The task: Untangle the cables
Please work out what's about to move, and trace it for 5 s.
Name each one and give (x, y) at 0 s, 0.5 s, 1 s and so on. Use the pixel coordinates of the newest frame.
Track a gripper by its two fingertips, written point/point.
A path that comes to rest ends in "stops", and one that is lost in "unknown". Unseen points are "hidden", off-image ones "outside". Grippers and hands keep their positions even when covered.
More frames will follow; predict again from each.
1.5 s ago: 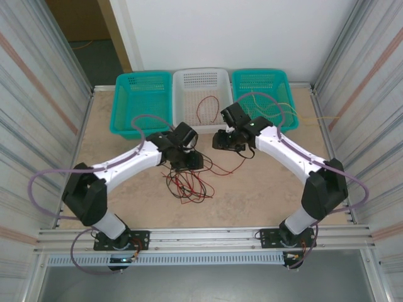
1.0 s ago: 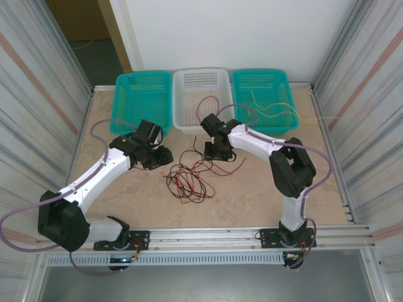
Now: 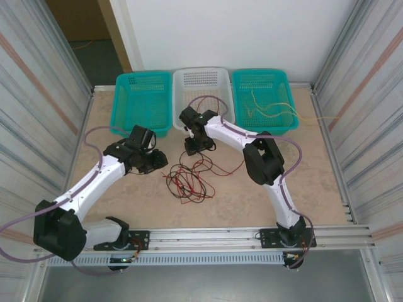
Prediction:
black cable: (195, 160) (195, 160) (195, 160) (195, 160) (195, 160) (195, 160) (195, 160) (195, 160) (195, 160) (208, 164) (211, 165)
red cable: (212, 172) (212, 173) (213, 173) (213, 174) (213, 174) (213, 174) (213, 174) (213, 174) (213, 174) (218, 180) (220, 181)
robot's left gripper: (159, 166)/(166, 163) (158, 165)/(166, 162) (157, 166)/(165, 162) (156, 166)/(164, 162) (157, 168)/(168, 163) (165, 151)/(173, 150) (169, 161)/(178, 157) (172, 163)/(181, 159) (180, 161)/(187, 159) (198, 166)/(198, 166) (189, 160)/(194, 159)
robot's right gripper: (192, 153)/(202, 149) (198, 165)/(209, 160) (195, 151)/(206, 147) (193, 137)/(203, 134) (229, 103)/(234, 103) (247, 109)/(249, 109) (239, 112)/(241, 112) (238, 113)/(246, 113) (233, 127)/(243, 127) (221, 150)/(232, 150) (217, 164)/(227, 163)

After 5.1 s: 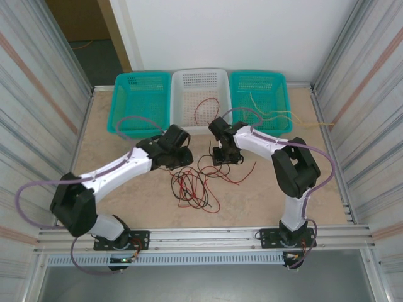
black cable: (211, 165) (210, 167) (208, 163) (202, 138) (197, 115) (194, 116) (192, 130) (185, 135) (160, 118) (152, 112) (144, 114)
red cable: (193, 185) (193, 185) (193, 185) (192, 183) (190, 181) (188, 180) stops
red cable: (220, 181) (220, 181) (219, 180) (215, 173) (208, 169) stops
robot's left gripper: (185, 161)/(190, 160) (177, 158)/(182, 157) (173, 155)/(179, 153) (180, 136)/(190, 134) (204, 130)/(212, 131) (213, 129)/(213, 130) (204, 120)/(204, 120) (186, 107)/(186, 107) (160, 92)/(160, 91) (147, 80)/(150, 75) (141, 100)/(157, 92)
robot's right gripper: (218, 164)/(227, 163) (224, 170)/(231, 169) (228, 165)/(228, 165) (218, 125)/(219, 125) (212, 104)/(212, 104) (210, 98)/(211, 98) (209, 109)/(222, 110) (204, 135)/(217, 137) (188, 161)/(200, 160) (196, 161)/(208, 160) (198, 162)/(211, 160)

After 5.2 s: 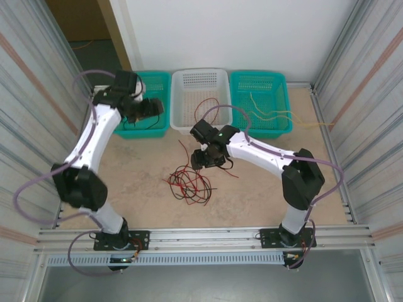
black cable: (190, 184) (190, 184) (190, 185) (190, 186) (191, 187) (193, 161) (195, 150) stops
black cable: (188, 185) (188, 185) (188, 186) (189, 186) (190, 187) (196, 177) (198, 174) stops
red cable: (186, 180) (186, 180) (188, 181) (189, 182) (190, 184) (191, 163) (192, 156) (193, 157) (194, 158) (187, 154) (169, 144)
red cable: (207, 172) (207, 172) (208, 173) (208, 175) (209, 176) (203, 157) (202, 149) (203, 147) (203, 145) (208, 149) (222, 164)
red cable: (192, 184) (192, 184) (193, 185) (195, 187) (196, 188) (202, 167) (206, 159) stops
robot's left gripper: (143, 116)/(160, 111) (145, 164)/(159, 159) (149, 174)/(161, 168) (142, 175)/(151, 166) (147, 174)/(155, 166) (168, 156)/(176, 149) (185, 150)/(192, 145) (185, 153)/(194, 150) (177, 167)/(187, 163) (177, 161)/(178, 161) (152, 151)/(152, 151)
robot's right gripper: (197, 166)/(209, 164) (193, 175)/(204, 171) (187, 181)/(199, 174) (175, 186)/(183, 178) (184, 178)/(184, 178) (189, 138)/(190, 138) (191, 134)/(191, 134) (191, 133)/(192, 133) (193, 134)/(193, 133) (202, 136)/(202, 136) (228, 149)/(228, 149)

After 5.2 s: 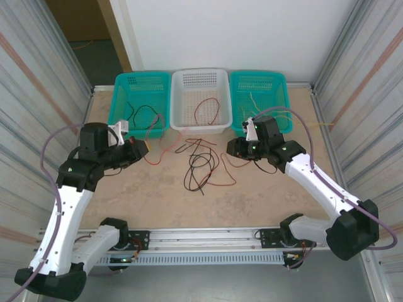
red cable: (162, 140) (173, 126) (186, 99) (196, 92) (203, 100) stops
red cable: (227, 170) (223, 176) (222, 177) (222, 177) (222, 177) (222, 178) (220, 178) (220, 177) (215, 169) (201, 158) (193, 158)
robot's left gripper: (150, 148)/(150, 147) (153, 136)/(154, 136) (166, 99)/(166, 99) (182, 82)/(182, 82) (180, 91)/(190, 85) (162, 126)/(171, 122) (171, 151)/(180, 148) (170, 156)/(178, 153) (179, 155)/(187, 151) (195, 151)/(202, 148) (195, 148)/(202, 147)
robot's right gripper: (226, 149)/(231, 150) (221, 152)/(233, 155) (223, 162)/(236, 163) (225, 164)/(239, 165) (217, 167)/(232, 167) (210, 173)/(214, 172) (207, 162)/(215, 160) (207, 171)/(210, 170) (206, 157)/(207, 157) (202, 144)/(202, 144) (198, 140)/(198, 140)

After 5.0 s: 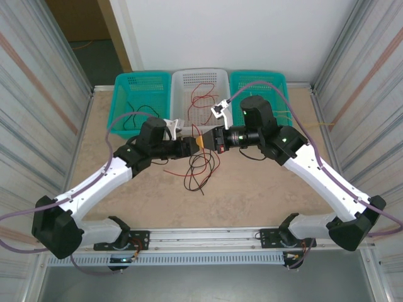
red cable: (193, 158) (194, 157) (195, 155) (202, 136) (204, 112) (201, 99) (203, 106) stops
robot's left gripper: (195, 148)/(202, 147) (196, 140)/(201, 140) (193, 136)/(194, 136) (172, 133)/(182, 133) (159, 150)/(170, 147) (163, 164)/(173, 160) (167, 157)/(177, 151) (168, 149)/(176, 141) (162, 149)/(169, 141) (172, 158)/(179, 150) (180, 158)/(185, 151)
robot's right gripper: (198, 140)/(198, 140) (198, 142)/(198, 141) (201, 139)/(201, 139) (211, 130)/(211, 130) (208, 89)/(208, 89) (204, 76)/(213, 79) (212, 104)/(232, 107) (228, 124)/(247, 129) (223, 115)/(236, 120) (217, 136)/(231, 139) (217, 137)/(232, 139)

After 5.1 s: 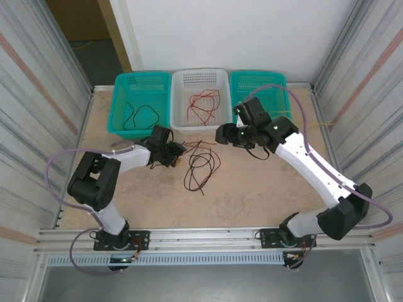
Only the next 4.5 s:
black cable: (195, 150) (195, 150) (194, 146) (192, 143) (194, 140) (196, 140) (203, 140) (207, 135) (185, 126) (161, 111)
robot's left gripper: (181, 159)/(185, 153) (180, 156)/(181, 156) (184, 135)/(184, 135) (185, 137)/(185, 137) (186, 129)/(187, 130) (187, 131)/(187, 131) (194, 132)/(194, 133) (202, 131)/(202, 132) (175, 123)/(176, 123) (147, 93)/(147, 92)
robot's right gripper: (219, 137)/(233, 140) (227, 136)/(240, 138) (220, 134)/(234, 137) (189, 116)/(203, 122) (188, 115)/(203, 124) (187, 115)/(197, 121) (191, 117)/(192, 117) (193, 118)/(194, 118) (222, 105)/(234, 107) (221, 117)/(234, 118)

